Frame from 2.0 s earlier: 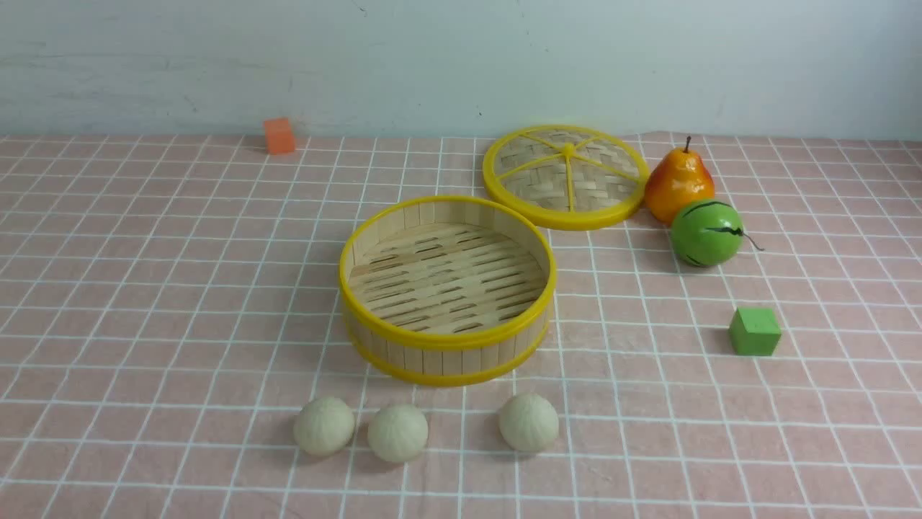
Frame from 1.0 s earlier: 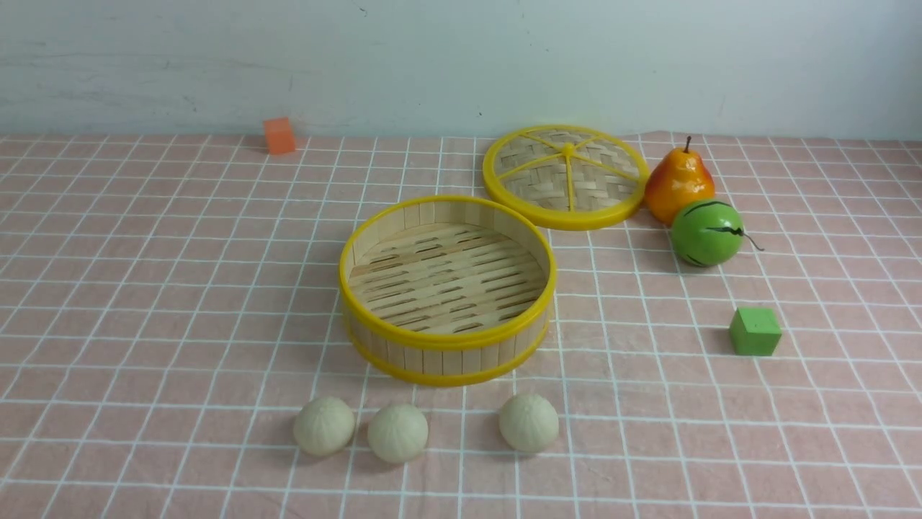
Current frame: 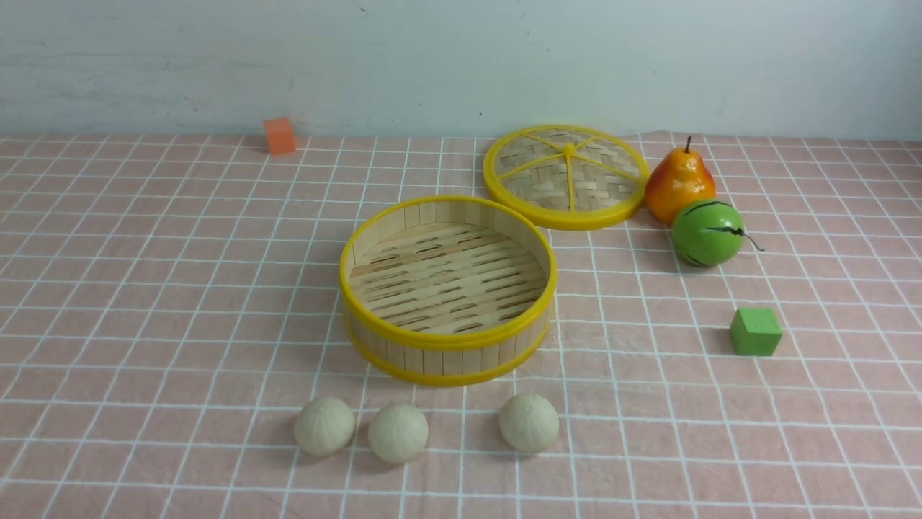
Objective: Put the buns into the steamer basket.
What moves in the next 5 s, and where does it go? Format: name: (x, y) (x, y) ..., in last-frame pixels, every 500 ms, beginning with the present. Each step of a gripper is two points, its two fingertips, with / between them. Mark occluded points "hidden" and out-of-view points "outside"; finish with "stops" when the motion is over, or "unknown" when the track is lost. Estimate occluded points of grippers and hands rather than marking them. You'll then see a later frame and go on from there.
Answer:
white bun: (324, 427) (324, 427) (324, 427) (324, 427) (324, 427) (324, 427) (329, 425) (382, 312) (406, 290) (406, 298) hidden
robot's left gripper: outside outside outside/(74, 503) (7, 436)/(7, 436) (122, 441)/(128, 443) (267, 389)/(327, 403) (313, 417)/(339, 423) (403, 238)/(405, 239) (397, 295)/(435, 300) (361, 219)/(429, 230) (310, 419)/(386, 435)
robot's right gripper: outside outside outside outside (690, 419)/(691, 418) (692, 415)/(694, 413) (699, 415)/(701, 413) (697, 415)/(700, 411) (698, 425)/(702, 420) (717, 414)/(722, 408) (755, 350)/(763, 343)

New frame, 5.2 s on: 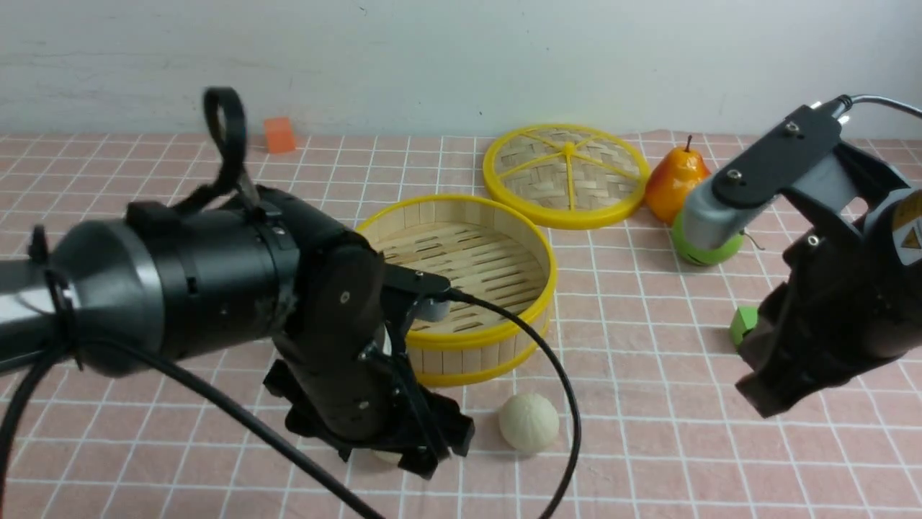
white bun: (395, 434) (392, 434) (389, 431) (446, 305) (465, 303) stops
white bun: (529, 422) (529, 422) (529, 422) (529, 422) (529, 422) (529, 422) (529, 422) (529, 422) (532, 425) (520, 310) (512, 259)
robot's left gripper: (356, 443)/(427, 467) (366, 427)/(430, 451) (396, 432)/(404, 435) (472, 254)/(479, 256) (445, 298)/(497, 314) (425, 194)/(488, 211) outside outside outside outside outside
robot's right gripper: (746, 357)/(754, 350) (755, 374)/(763, 366) (756, 377)/(765, 368) (752, 373)/(762, 363) (753, 375)/(764, 364) (757, 339)/(773, 326) (649, 340)/(687, 311) (502, 402)/(540, 358) (501, 446)/(533, 411) (532, 335)/(534, 331) (513, 216)/(517, 214)

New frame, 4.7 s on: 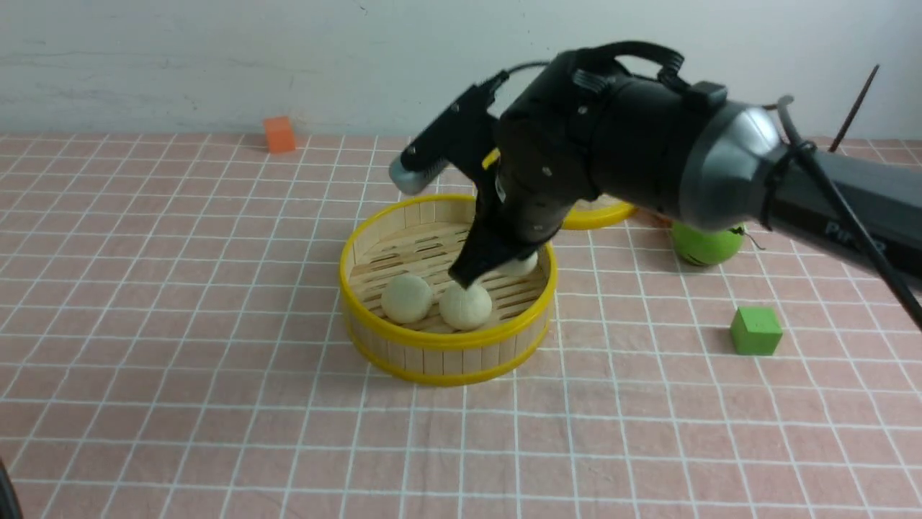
white bun: (513, 252) (511, 264) (500, 267) stops
robot's right gripper: (508, 249)/(511, 246) (509, 255)/(518, 249) (504, 212)/(557, 187) (691, 114)/(693, 112) (916, 228)/(916, 228) outside outside outside outside stops

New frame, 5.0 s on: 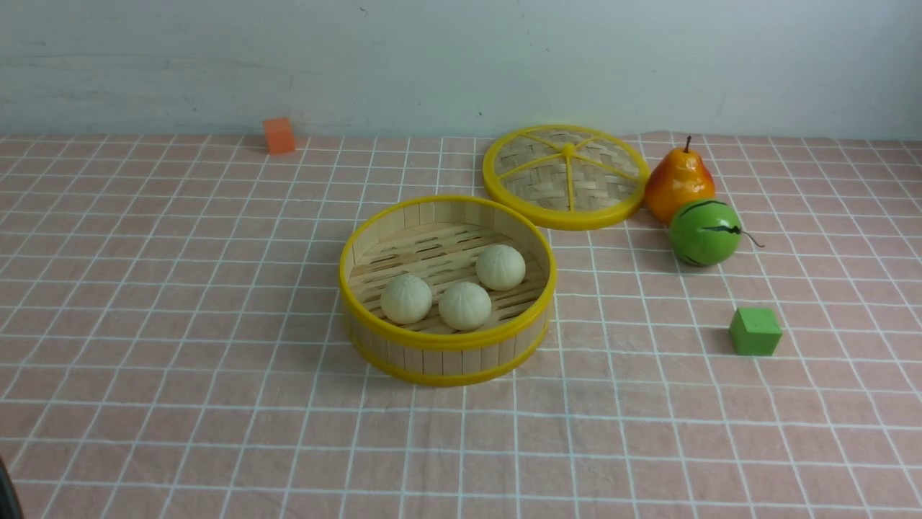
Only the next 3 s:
robot's left gripper: outside (42, 411)/(53, 413) outside outside outside stops

